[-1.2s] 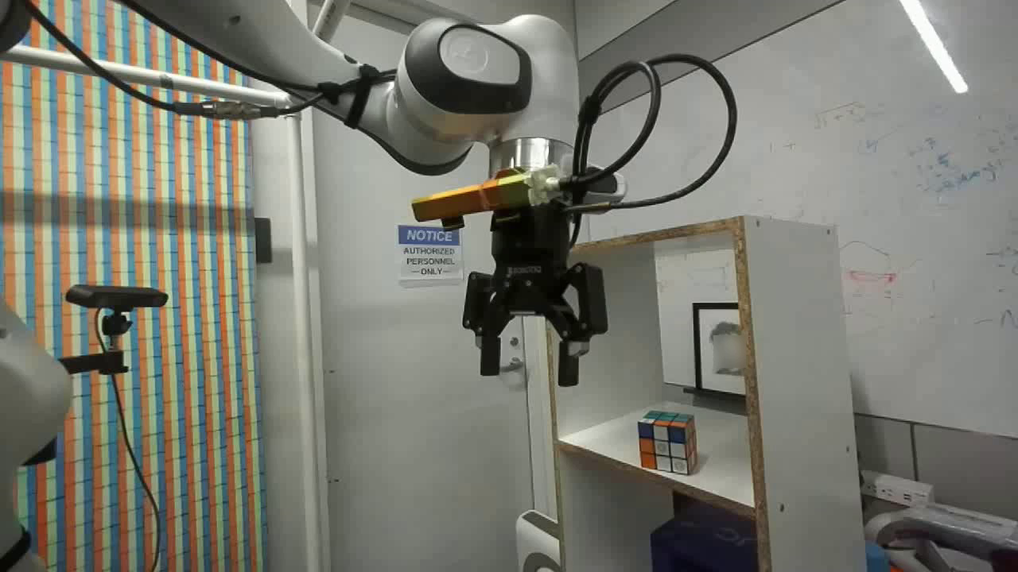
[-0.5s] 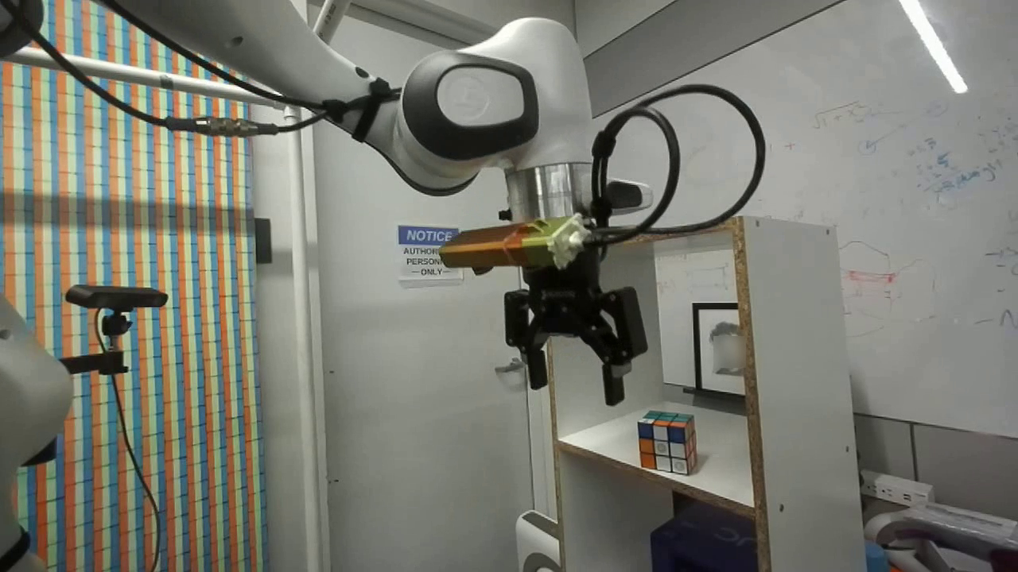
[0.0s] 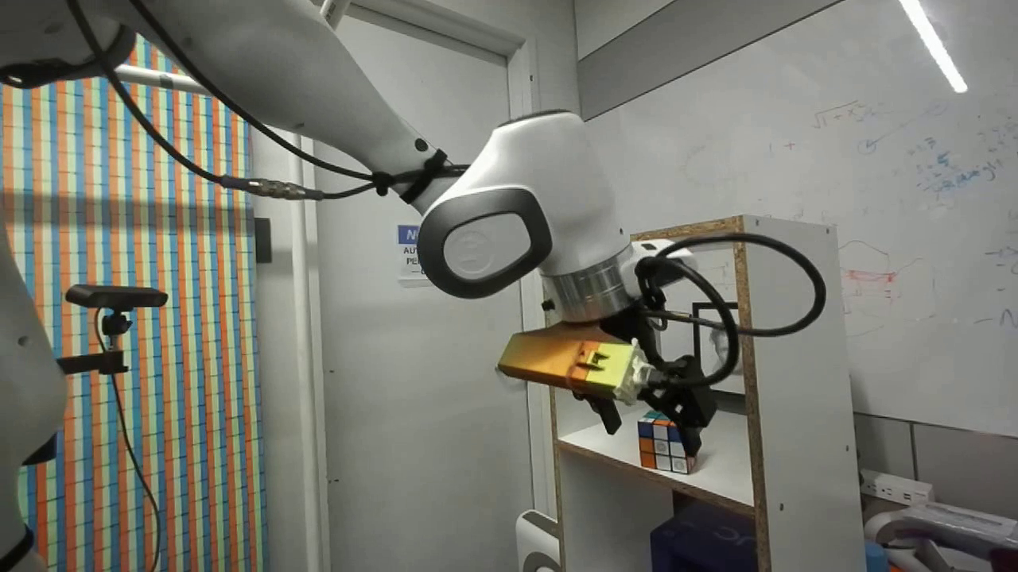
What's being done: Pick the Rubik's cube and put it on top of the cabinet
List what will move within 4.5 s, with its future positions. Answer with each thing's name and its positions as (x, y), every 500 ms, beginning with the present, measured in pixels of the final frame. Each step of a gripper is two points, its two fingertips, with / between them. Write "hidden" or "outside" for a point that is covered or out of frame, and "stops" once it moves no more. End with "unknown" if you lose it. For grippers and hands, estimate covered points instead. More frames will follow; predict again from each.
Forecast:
Rubik's cube: (666, 442) (666, 442) (666, 442) (670, 443) (652, 398) (616, 312) (589, 237) (616, 230) (643, 222) (665, 216)
gripper: (689, 448)/(616, 430) (671, 463)/(602, 448) (696, 438)/(627, 426) (695, 457)/(643, 446) (697, 451)/(650, 441) (643, 395)/(593, 384) (606, 238)/(564, 236) (653, 198)/(616, 199) (687, 226)/(642, 222) (661, 223)/(608, 224)

